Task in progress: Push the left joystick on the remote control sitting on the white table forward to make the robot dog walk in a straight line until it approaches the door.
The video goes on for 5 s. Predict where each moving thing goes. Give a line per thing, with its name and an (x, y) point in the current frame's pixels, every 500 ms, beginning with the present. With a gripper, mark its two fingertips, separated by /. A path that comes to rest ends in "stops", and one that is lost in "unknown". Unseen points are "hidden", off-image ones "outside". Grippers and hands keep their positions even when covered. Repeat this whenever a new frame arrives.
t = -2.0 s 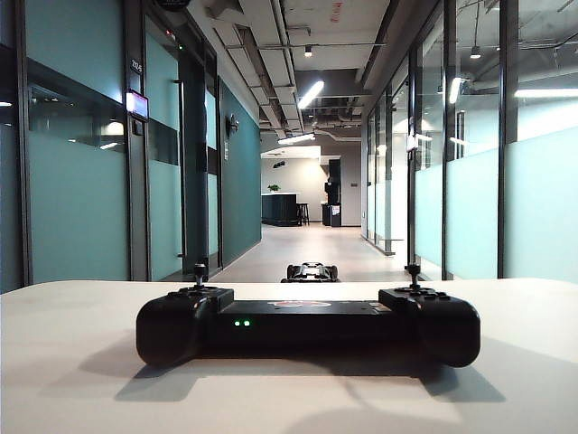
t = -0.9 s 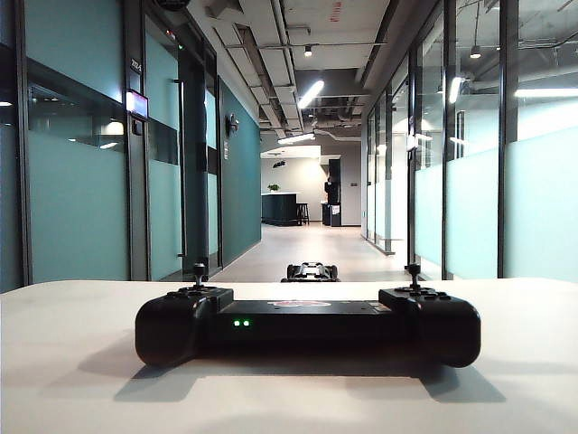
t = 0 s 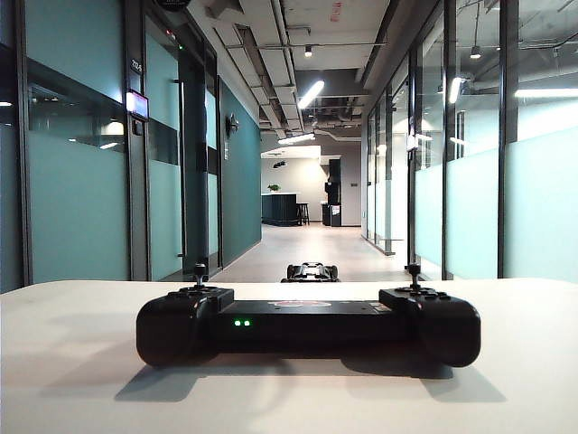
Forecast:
black remote control: (308, 325) (308, 325) (308, 325) (308, 325) (308, 325) (308, 325) (308, 325) (308, 325) (305, 326) (308, 329) (333, 327)
robot's left gripper: outside (39, 5)/(39, 5) (117, 21)/(117, 21) (131, 32)/(131, 32) (140, 53)/(140, 53) (151, 43)/(151, 43) (158, 45)/(158, 45) (158, 45)/(158, 45) (158, 45)/(158, 45) (156, 49)/(156, 49) (193, 96)/(193, 96)
robot's right gripper: outside outside outside (476, 92)/(476, 92) (450, 170)/(451, 170) (408, 254)/(497, 266) (399, 282)/(482, 290) (393, 327)/(474, 330) (386, 343)/(464, 345) (410, 342)/(460, 343) (433, 347)/(486, 349)

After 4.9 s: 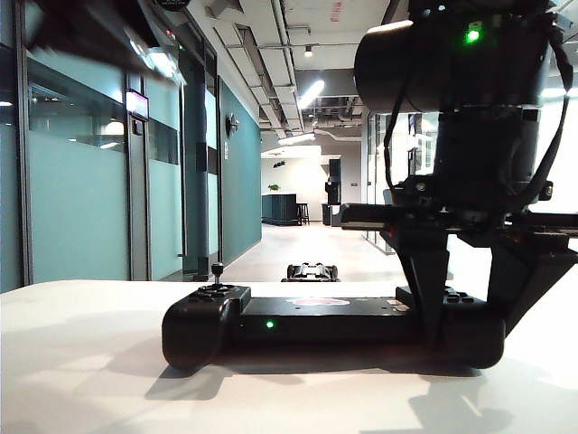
robot dog: (311, 275) (311, 275) (311, 275) (311, 275) (311, 275) (311, 275) (311, 275) (309, 273) (313, 268) (317, 262) (323, 256)
robot's left gripper: (183, 83)/(183, 83) (233, 200)/(233, 200) (239, 246)/(239, 246) (245, 253)/(245, 253) (248, 277)/(248, 277) (250, 287)/(250, 287) stops

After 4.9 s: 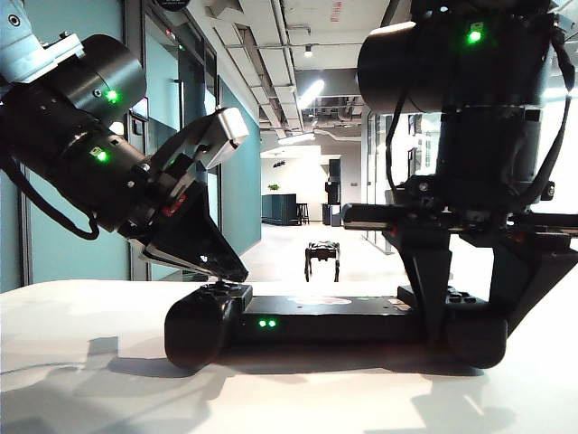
robot dog: (322, 257) (326, 251) (329, 247) stops
robot's left gripper: (251, 283)/(251, 283) (251, 283)/(251, 283) (257, 194)/(257, 194) outside outside outside outside outside outside outside outside
robot's right gripper: (435, 347)/(487, 349) (435, 347)/(487, 349) (436, 348)/(488, 349) (411, 346)/(503, 346) (406, 293)/(489, 291) (450, 151)/(450, 151) (420, 34)/(420, 34) stops

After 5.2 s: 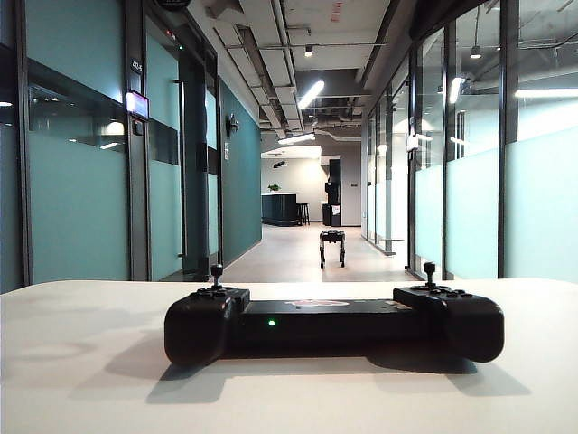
robot's right gripper: (420, 35)/(420, 35) (420, 35)/(420, 35) (420, 35)/(420, 35) (420, 35)/(420, 35) (420, 35)/(420, 35) (426, 35)/(426, 35) (475, 7)/(475, 7) outside outside outside outside

